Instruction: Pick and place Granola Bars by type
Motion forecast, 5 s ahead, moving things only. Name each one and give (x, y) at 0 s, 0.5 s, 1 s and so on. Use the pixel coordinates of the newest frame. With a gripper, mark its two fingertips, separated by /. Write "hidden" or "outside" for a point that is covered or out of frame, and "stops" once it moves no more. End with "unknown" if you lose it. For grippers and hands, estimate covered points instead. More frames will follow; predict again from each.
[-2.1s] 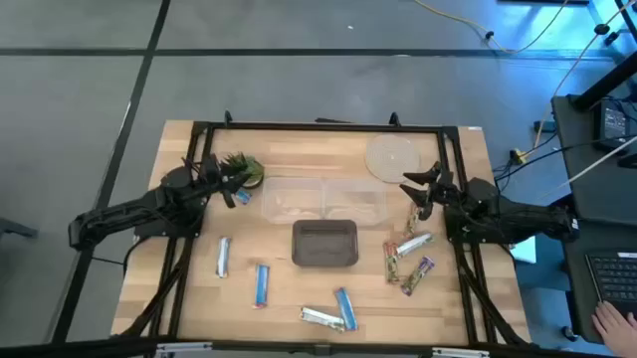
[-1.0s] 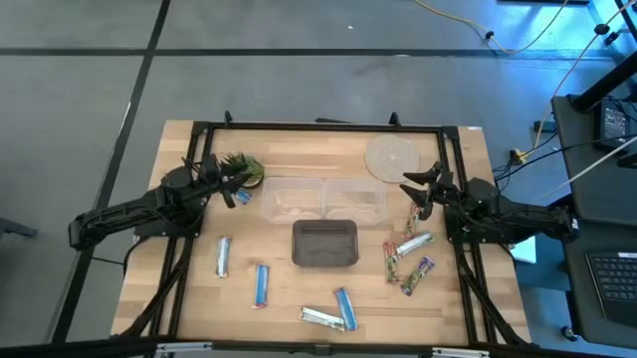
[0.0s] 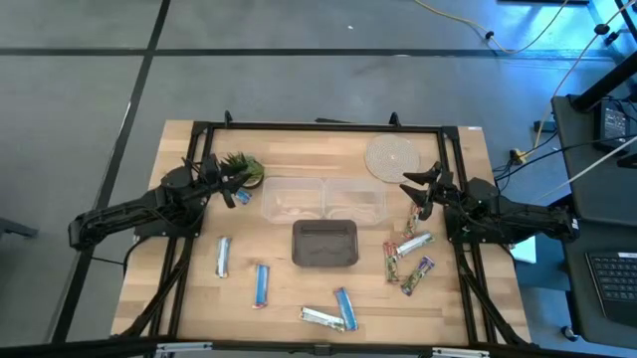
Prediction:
robot's left gripper: (249, 167)/(252, 174) (249, 167)/(252, 174) (245, 160)/(250, 167) (245, 160)/(249, 167) (246, 162)/(250, 168) (246, 162)/(250, 169) (245, 161)/(252, 172) (245, 160)/(250, 174) (245, 169)/(252, 182) (234, 179)/(239, 192) (243, 193)/(240, 205)
robot's right gripper: (401, 185)/(404, 174) (401, 185)/(404, 174) (404, 174)/(409, 166) (407, 169)/(412, 162) stops

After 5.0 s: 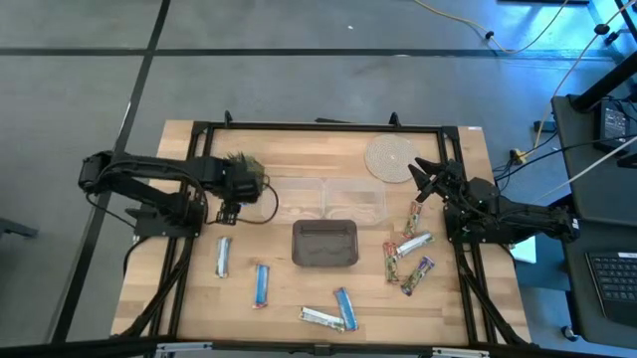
blue granola bar: hidden hidden hidden hidden (237, 193) (237, 193) (237, 193) (239, 194) (247, 204) (248, 232) (247, 242)
robot's left gripper: (243, 193)/(240, 205) (243, 192)/(238, 202) (241, 199)/(240, 209) (239, 203)/(244, 212) (236, 189)/(245, 195) (235, 188)/(244, 192) (234, 189)/(242, 193) (230, 188)/(239, 192) (246, 207)/(253, 212) (247, 232)/(250, 239) (246, 247)/(248, 256)

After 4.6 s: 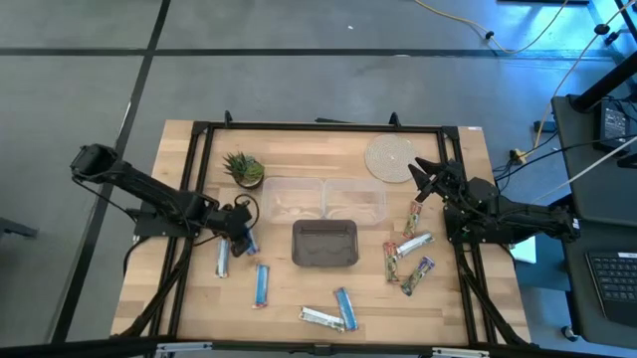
blue granola bar: (248, 238) (247, 243) (246, 248) (246, 254) (245, 253) (243, 253) (243, 253) (244, 247) (253, 229) (272, 205) (287, 186)
robot's left gripper: (245, 236)/(249, 244) (248, 249)/(250, 259) (248, 247)/(249, 257) (245, 248)/(252, 254) (242, 248)/(251, 251) (239, 249)/(248, 252) (239, 248)/(247, 251) (240, 246)/(244, 247) (254, 215)/(257, 216) (282, 186)/(284, 188) (290, 189)/(291, 192)

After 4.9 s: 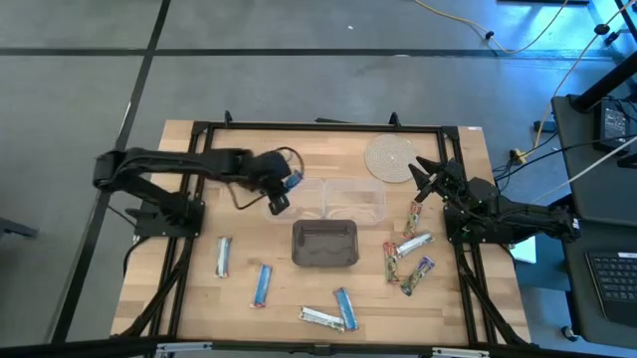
blue granola bar: (287, 185) (289, 189) (292, 193) (290, 198) stops
robot's left gripper: (287, 188)/(289, 192) (293, 196)/(294, 200) (293, 197)/(294, 201) (291, 195)/(294, 204) (281, 185)/(289, 199) (235, 211)/(251, 220) (220, 245)/(238, 248) (215, 251)/(233, 252) (217, 250)/(234, 253) (213, 256)/(228, 259) (218, 257)/(228, 258)

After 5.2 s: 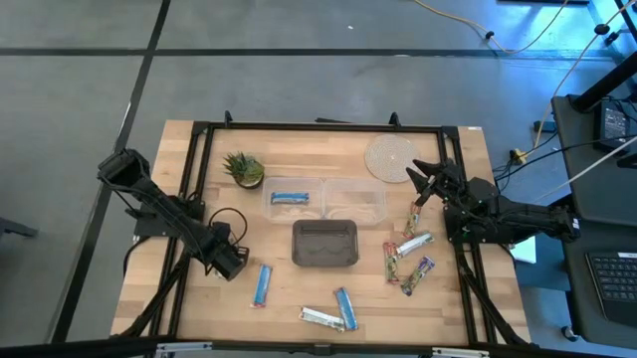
silver granola bar: (223, 257) hidden (272, 236) (295, 235) (318, 234) (331, 235) (330, 240) stops
robot's left gripper: (220, 257)/(228, 258) (236, 253)/(240, 254) (276, 235)/(279, 237) (319, 218)/(320, 222) (330, 228)/(331, 233) (331, 234)/(332, 239) (328, 232)/(329, 239) (316, 233)/(319, 247) (309, 215)/(315, 232) (295, 180)/(301, 199) (275, 176)/(280, 192)
robot's right gripper: (407, 168)/(413, 160) (407, 168)/(413, 160) (407, 168)/(413, 160) (407, 168)/(413, 161) (407, 168)/(413, 160) (407, 168)/(413, 160) (407, 168)/(413, 160) (407, 168)/(413, 160) (407, 170)/(412, 162) (414, 165)/(420, 159) (410, 193)/(422, 193)

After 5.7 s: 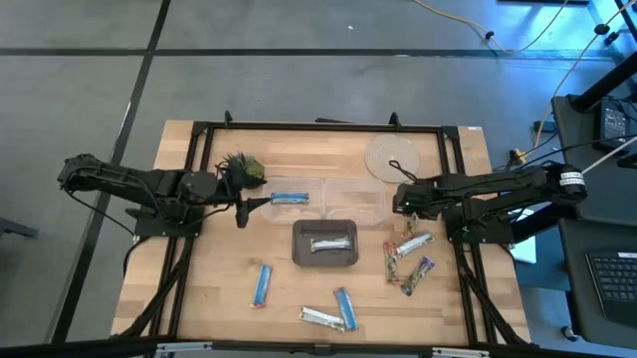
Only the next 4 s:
green and red granola bar: (412, 219) (410, 220) (410, 221) (411, 216) (393, 202) (364, 182) (351, 184) (353, 194) (355, 196)
robot's right gripper: (406, 214)/(418, 216) (403, 218)/(415, 220) (406, 219)/(414, 220) (409, 217)/(416, 218) (397, 183)/(403, 182) (356, 164)/(361, 158) (343, 189)/(346, 183) (349, 204)/(351, 198) (351, 205)/(353, 198)

